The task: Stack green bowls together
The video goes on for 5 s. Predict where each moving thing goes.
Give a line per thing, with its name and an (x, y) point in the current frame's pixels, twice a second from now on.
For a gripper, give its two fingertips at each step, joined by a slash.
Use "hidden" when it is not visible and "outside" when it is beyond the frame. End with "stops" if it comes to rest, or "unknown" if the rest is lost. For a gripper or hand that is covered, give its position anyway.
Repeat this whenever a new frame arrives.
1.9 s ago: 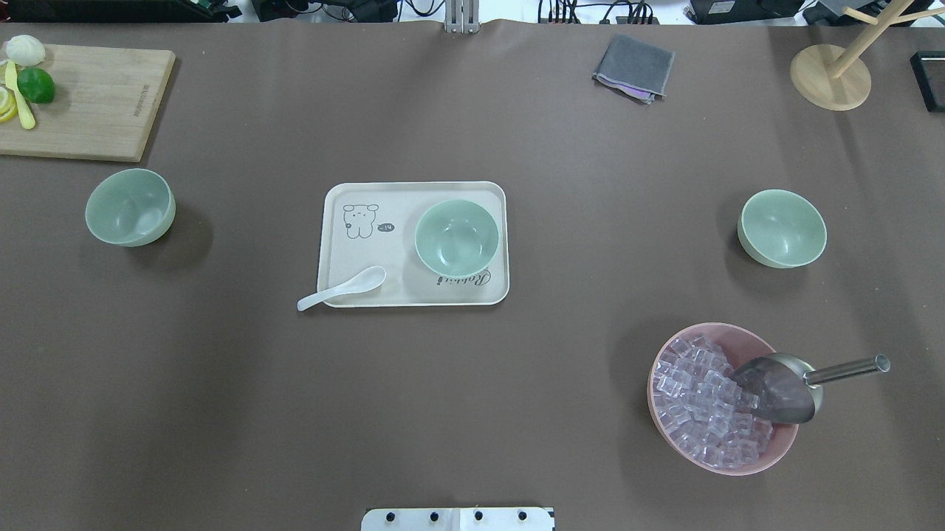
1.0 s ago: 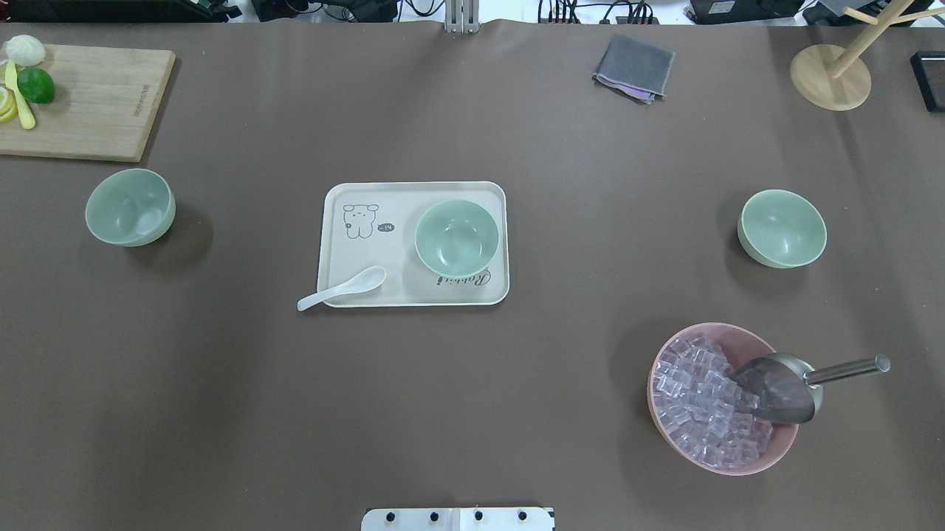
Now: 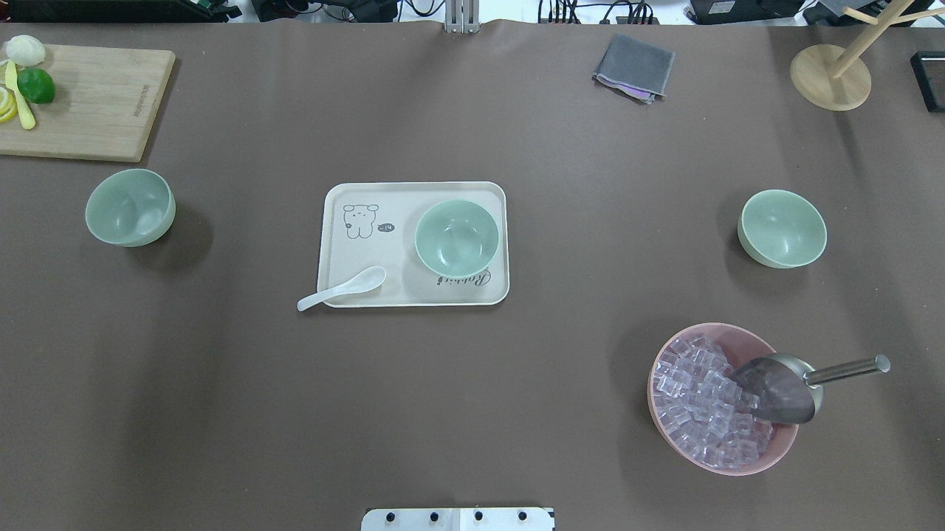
green bowl: (130, 208) (130, 208) (130, 208) (130, 208) (130, 208) (130, 208) (130, 208) (130, 208) (131, 208) (131, 210) (188, 210)
robot's left gripper: outside outside outside/(54, 151) (50, 173)/(101, 171) (78, 183)/(107, 183) (84, 195)/(107, 197) (80, 204)/(98, 206) (89, 205)/(101, 206) (92, 208)/(104, 210) (97, 210)/(101, 211) (108, 200)/(111, 200)

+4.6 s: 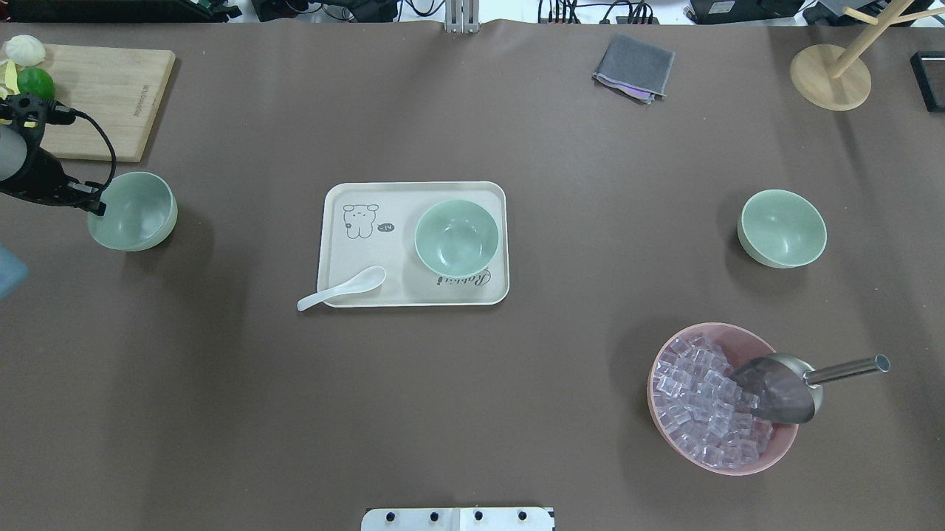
green bowl: (131, 211) (211, 209) (291, 207) (370, 205) (435, 218) (457, 228) (465, 224) (462, 225) stops
robot's left gripper: (98, 210)/(101, 210) (116, 191)/(119, 191) (211, 188)/(214, 188) (323, 212)/(326, 211) (391, 226)/(394, 225) (409, 236)/(412, 236) (420, 232)/(423, 232) (421, 231)/(424, 231) (418, 233)/(421, 232) stops

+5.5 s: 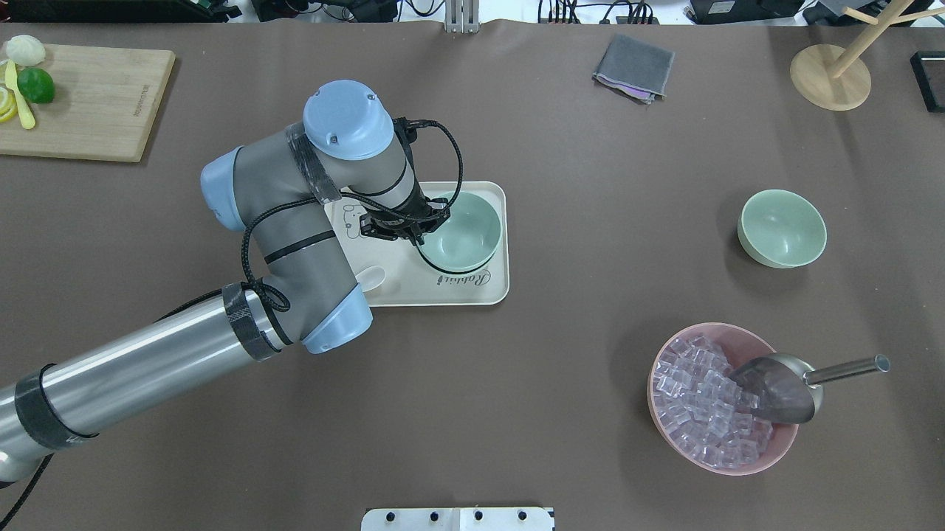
robot's left gripper: (416, 239)/(419, 238) (418, 241)/(421, 241) (420, 240)/(423, 240) (419, 240)/(425, 239) (412, 238)/(435, 234) (380, 227)/(428, 217) (257, 198)/(323, 196) (4, 117)/(74, 132) outside outside outside
robot's right gripper: outside outside outside outside outside outside outside (921, 187)/outside (844, 185)/(903, 190) (800, 189)/(854, 194) (798, 203)/(843, 207)

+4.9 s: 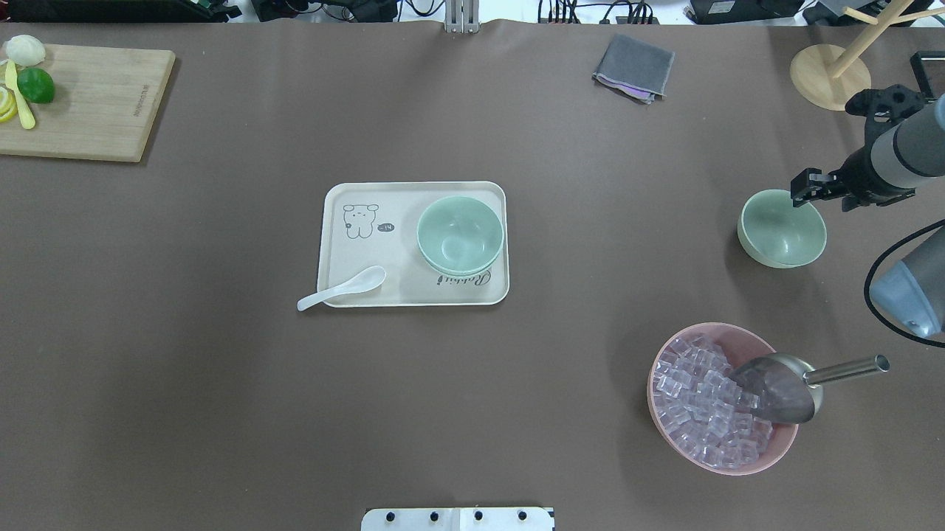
green bowl: (781, 229) (781, 229) (781, 229) (781, 229) (782, 228) (766, 204) (723, 147) (637, 126) (556, 154) (491, 180) (468, 196)
robot's right gripper: (796, 201)/(844, 204) (804, 212)/(841, 216) (807, 227)/(833, 230) (810, 235)/(831, 238) (817, 237)/(824, 237) (807, 213)/(811, 214) (770, 146)/(773, 147) (678, 125)/(682, 126) (585, 156)/(589, 157) (536, 186)/(539, 187) (509, 202)/(512, 203)

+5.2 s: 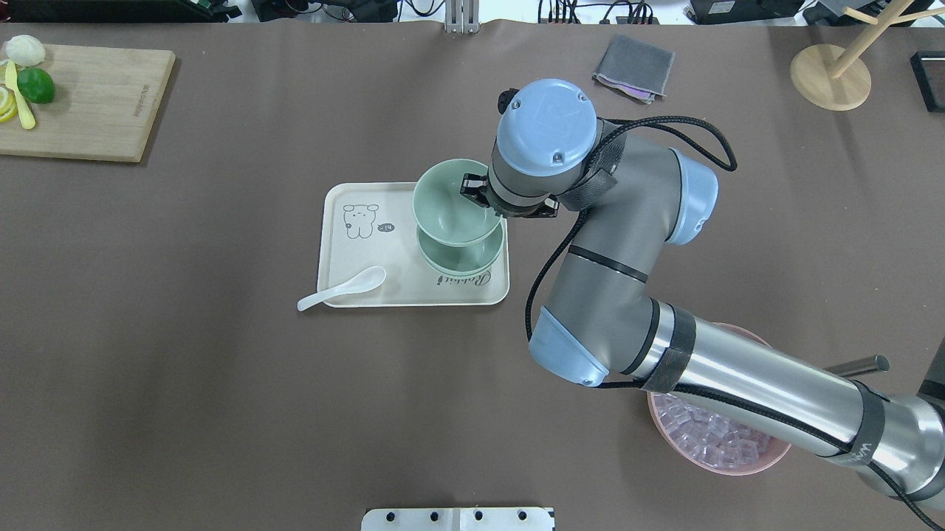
green bowl: (458, 202) (454, 216) (457, 226) stops
robot's right gripper: (502, 208)/(505, 209) (497, 222)/(500, 222) (501, 231)/(504, 231) (504, 232)/(507, 233) (504, 230)/(507, 231) (497, 227)/(500, 228) (491, 230)/(501, 232) (473, 215)/(525, 226) (537, 155)/(598, 163) (712, 107)/(781, 102) (907, 135)/outside

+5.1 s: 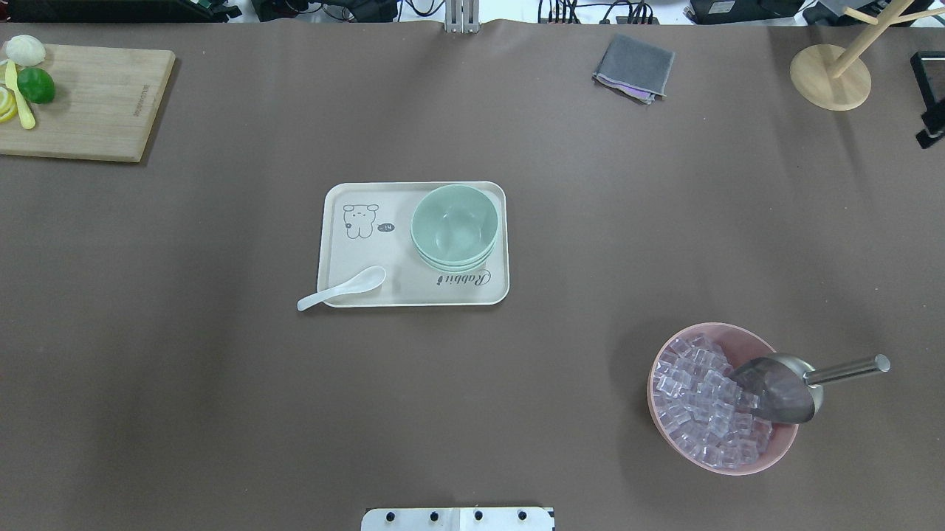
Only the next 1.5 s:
robot's right gripper: (924, 144)/outside outside outside outside

